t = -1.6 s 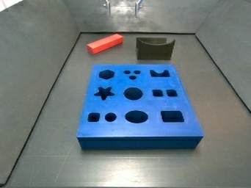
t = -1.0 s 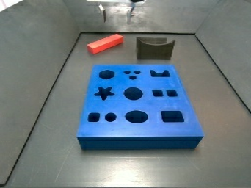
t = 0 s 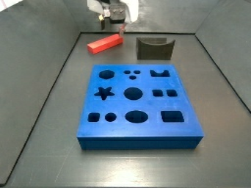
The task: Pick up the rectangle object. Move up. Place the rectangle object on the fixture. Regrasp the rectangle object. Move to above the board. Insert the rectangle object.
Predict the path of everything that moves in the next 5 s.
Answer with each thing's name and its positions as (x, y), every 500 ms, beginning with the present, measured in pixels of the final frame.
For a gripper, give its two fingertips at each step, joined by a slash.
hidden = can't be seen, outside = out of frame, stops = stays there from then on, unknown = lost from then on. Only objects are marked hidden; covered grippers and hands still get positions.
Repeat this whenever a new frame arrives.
red rectangular block: (105, 44) (105, 44) (105, 44) (104, 43) (104, 43) (104, 42) (104, 40) (104, 36) (104, 29) (103, 21) (103, 13)
gripper: (121, 37)/(105, 31) (119, 42)/(105, 35) (120, 43)/(106, 36) (119, 45)/(106, 37) (115, 44)/(109, 40) (116, 43)/(110, 40) (116, 42)/(110, 39) (116, 36)/(110, 33) (116, 29)/(110, 26) (117, 22)/(110, 20) (116, 14)/(110, 12)

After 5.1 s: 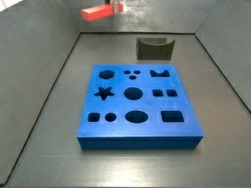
red rectangular block: (103, 12) (108, 8) (113, 4) (124, 3) (136, 2) (142, 1) (144, 0) (148, 0) (152, 0) (155, 0) (156, 8)
gripper: (116, 13)/(110, 11) (116, 2)/outside outside outside outside/(132, 1) (147, 1)/(135, 2) (150, 2)/(139, 2) (155, 2)/(143, 2) (159, 2)/(147, 2) (161, 2)/(150, 2) (159, 17)/(148, 17)

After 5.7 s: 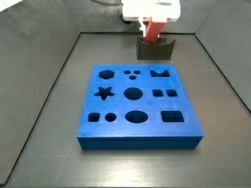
red rectangular block: (155, 31) (155, 34) (156, 37) (156, 40) stops
gripper: (157, 39)/(147, 39) (165, 45)/(143, 44) (168, 32)/(146, 32) (171, 16)/(147, 16) (181, 1)/outside outside outside outside outside outside outside

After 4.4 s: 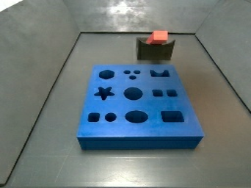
red rectangular block: (156, 40) (156, 40) (156, 40) (156, 40) (156, 38) (161, 21) (165, 1) (160, 0) (153, 0) (137, 1) (128, 2)
gripper: outside outside (175, 17)/(148, 17) (172, 35)/(147, 35) (163, 45)/(152, 45) (170, 21)/(160, 21) outside outside outside outside outside

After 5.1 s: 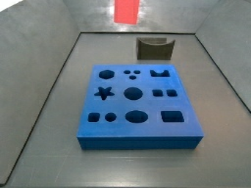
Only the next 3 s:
red rectangular block: (127, 2) (139, 15) (162, 38) (180, 62) (187, 74) (192, 80) (182, 81)
gripper: outside outside (181, 23)/(153, 23) (198, 53)/(171, 55) (205, 66)/(180, 68) (208, 74)/(184, 77) (196, 75)/(172, 78)

